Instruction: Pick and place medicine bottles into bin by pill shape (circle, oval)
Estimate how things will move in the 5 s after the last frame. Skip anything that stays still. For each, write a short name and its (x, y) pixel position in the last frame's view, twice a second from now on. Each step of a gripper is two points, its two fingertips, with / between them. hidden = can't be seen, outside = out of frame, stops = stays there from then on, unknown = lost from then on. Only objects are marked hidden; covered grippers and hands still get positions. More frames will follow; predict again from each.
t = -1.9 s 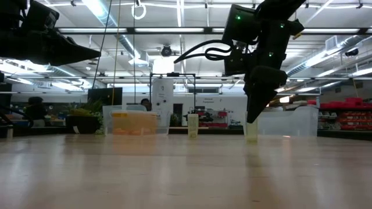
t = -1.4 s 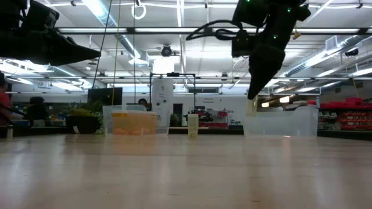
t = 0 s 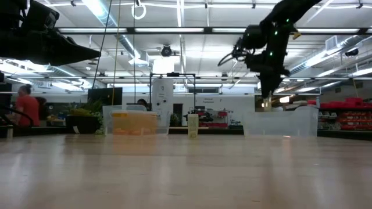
pale yellow medicine bottle: (267, 103) (266, 113) (264, 122) (264, 124) stops
pale yellow medicine bottle: (193, 125) (193, 125) (193, 125) (193, 125) (193, 125) (193, 125) (193, 125) (193, 125) (193, 125) (194, 124) (198, 120)
robot's right gripper: (264, 97)/(268, 97) (262, 116)/(266, 116) (260, 119)/(263, 119) (260, 121)/(264, 121) (258, 117)/(264, 117) (247, 101)/(252, 101) (219, 95)/(224, 96) (190, 94)/(193, 96) (185, 113)/(189, 113) (190, 121)/(193, 120) (193, 122)/(195, 122)

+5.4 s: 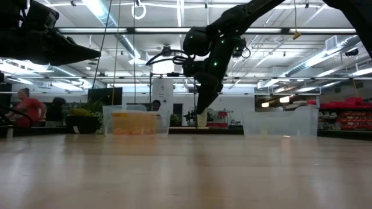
pale yellow medicine bottle: (202, 116) (221, 105) (239, 93) (255, 97) (259, 99) (259, 99) (260, 106) (261, 114) (263, 121) (266, 124) (269, 125)
robot's right gripper: (200, 111)/(201, 111) (214, 100)/(215, 101) (237, 90)/(239, 91) (252, 93)/(255, 93) (255, 96)/(258, 96) (256, 96)/(258, 96) (257, 106)/(260, 106) (257, 113)/(260, 113) (257, 116)/(260, 116) (264, 119)/(267, 119) (264, 119)/(268, 119)

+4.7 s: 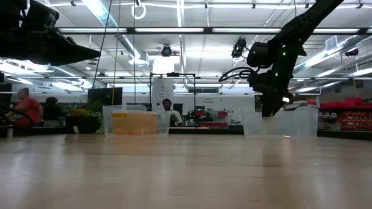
robot's right gripper: (264, 119)/(267, 119) (266, 121)/(270, 121) (266, 121)/(270, 121) (263, 120)/(269, 120) (258, 113)/(264, 113) (252, 96)/(257, 98) (256, 87)/(257, 92) (284, 72)/(284, 82) (325, 96)/(325, 101) (345, 111)/(346, 114) (367, 122)/(367, 123)

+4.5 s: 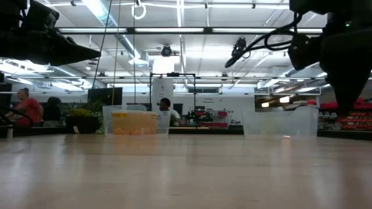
amber medicine bottle: hidden hidden hidden hidden hidden hidden (334, 100) (309, 91) (287, 90) (283, 101) (283, 114)
robot's right gripper: (345, 111)/(346, 114) (367, 122)/(367, 123) outside outside outside outside (353, 102)/(354, 103) (310, 83)/(312, 84) (286, 87)/(287, 87) (286, 97)/(288, 97) (289, 115)/(291, 114)

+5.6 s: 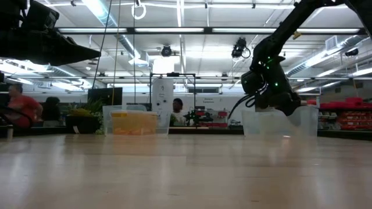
amber medicine bottle: (287, 127) (284, 130) (280, 132) (280, 132) (280, 132) (280, 132) (283, 132) (280, 132) (280, 132) (279, 131) (277, 114)
robot's right gripper: (296, 124)/(299, 123) (287, 123)/(290, 122) (285, 132)/(288, 130) (282, 129)/(284, 128) (277, 119)/(279, 119) (285, 133)/(288, 132) (284, 126)/(287, 124) (287, 130)/(289, 128) (284, 131)/(286, 130) (284, 131)/(286, 130) (290, 121)/(293, 120)

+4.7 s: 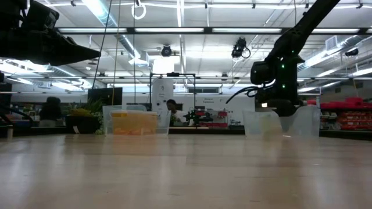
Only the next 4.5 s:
amber medicine bottle: (279, 131) (276, 103) (245, 64) (233, 55) (228, 57) (224, 59) (219, 58) (208, 42) (205, 40) (205, 39)
robot's left gripper: (100, 55)/(99, 55) (100, 55)/(99, 55) (100, 55)/(99, 55) (100, 55)/(99, 55) (101, 47)/(100, 43) (121, 45)/(121, 43) (151, 60)/(152, 55) (181, 54)/(182, 46) (198, 45)/(199, 37) (204, 42)/(205, 35)
robot's right gripper: (285, 130)/(287, 129) (283, 107)/(286, 107) (247, 67)/(249, 68) (235, 61)/(237, 62) (235, 68)/(236, 71) (229, 68)/(230, 71) (219, 65)/(219, 67) (206, 49)/(207, 51) (202, 47)/(203, 50) (200, 46)/(201, 49)

